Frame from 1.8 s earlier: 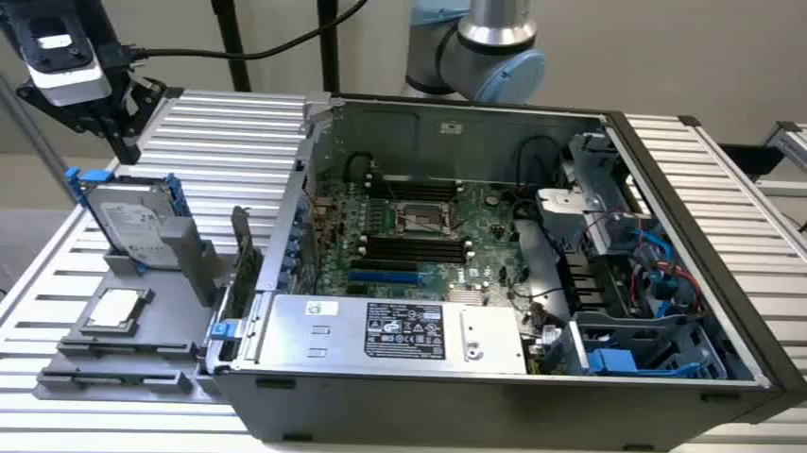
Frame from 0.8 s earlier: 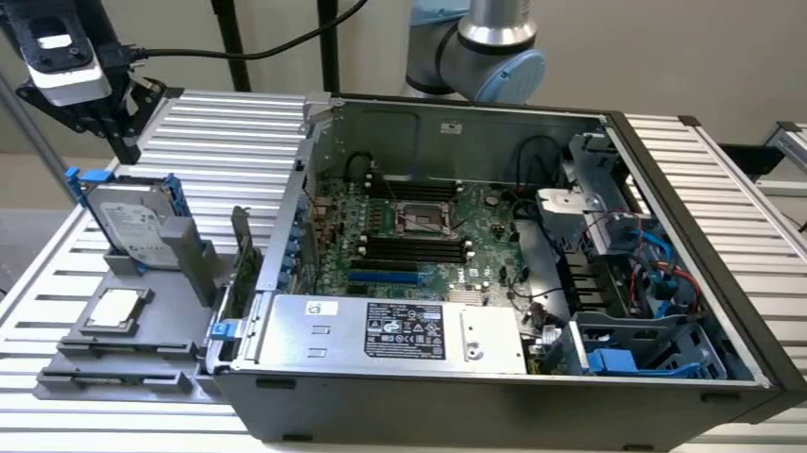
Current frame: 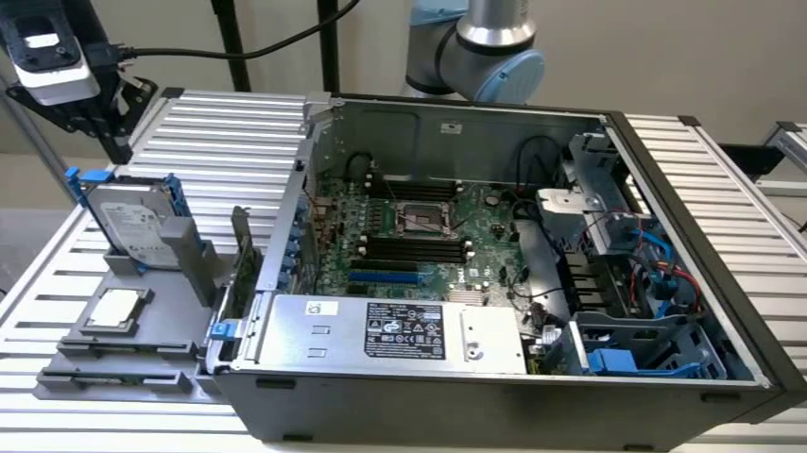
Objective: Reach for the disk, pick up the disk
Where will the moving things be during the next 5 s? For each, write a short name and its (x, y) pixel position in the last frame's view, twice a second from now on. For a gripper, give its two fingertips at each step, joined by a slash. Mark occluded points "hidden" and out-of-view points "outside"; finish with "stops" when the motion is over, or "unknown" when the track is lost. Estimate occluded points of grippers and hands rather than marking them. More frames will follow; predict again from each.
black robot gripper: (119, 162)/(126, 160) (104, 162)/(111, 159) (89, 161)/(96, 159) (86, 161)/(93, 159) stops

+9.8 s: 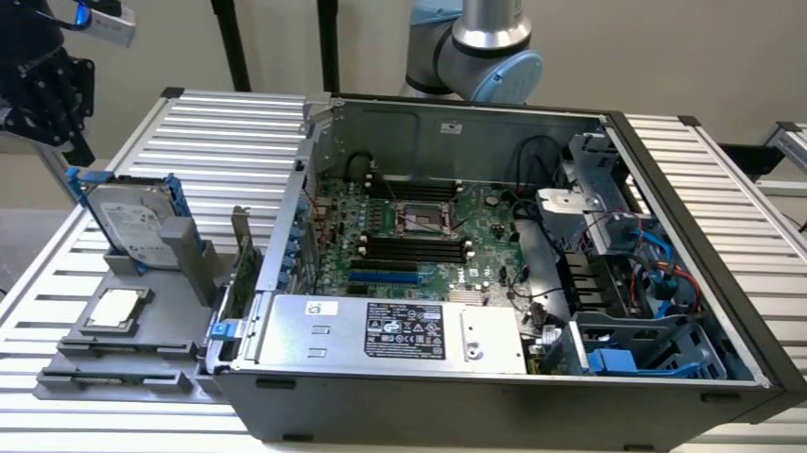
black robot gripper: (81, 165)/(87, 161) (81, 167)/(87, 163) (82, 169)/(88, 164) (82, 171)/(88, 166) (88, 173)/(93, 168) (89, 176)/(97, 166) (84, 181)/(101, 160) (85, 185)/(105, 159) (86, 188)/(108, 160) (88, 192)/(111, 163) (90, 196)/(113, 168)

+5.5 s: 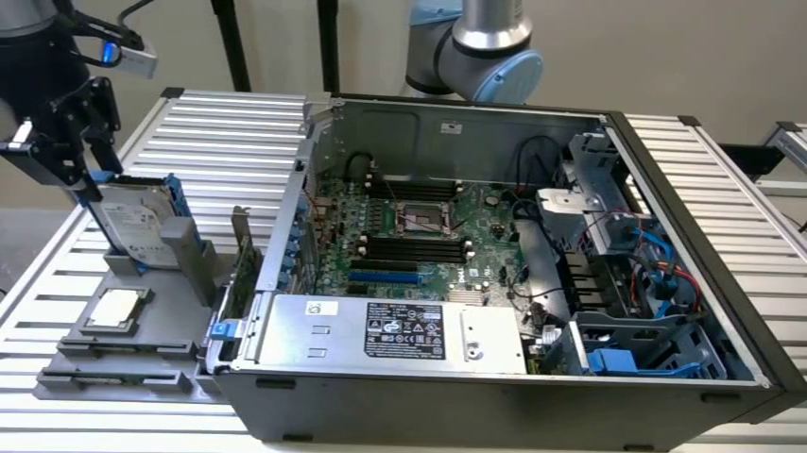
black robot gripper: (92, 201)/(115, 172) (94, 205)/(116, 176) (96, 209)/(118, 180) (98, 212)/(119, 183) (100, 214)/(121, 185) (100, 215)/(122, 186) (102, 215)/(121, 188) (104, 213)/(119, 192) (106, 212)/(117, 196) stops

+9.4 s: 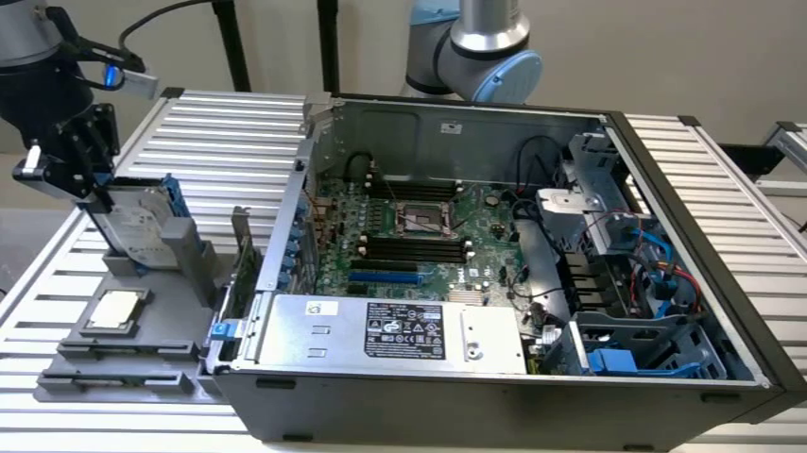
hard disk in blue caddy: (140, 224) (136, 216) (131, 208) (127, 200) (122, 191) (115, 175) (108, 159) (102, 145) (100, 132) (98, 120) (108, 114)
black robot gripper: (102, 213)/(111, 201) (97, 203)/(105, 192) (91, 194)/(100, 183) (85, 185)/(94, 174) (79, 174)/(88, 163) (69, 156)/(78, 146) (59, 139)/(68, 129) (51, 123)/(60, 113) (45, 109)/(54, 99) (40, 95)/(49, 86) (50, 88)/(59, 79)

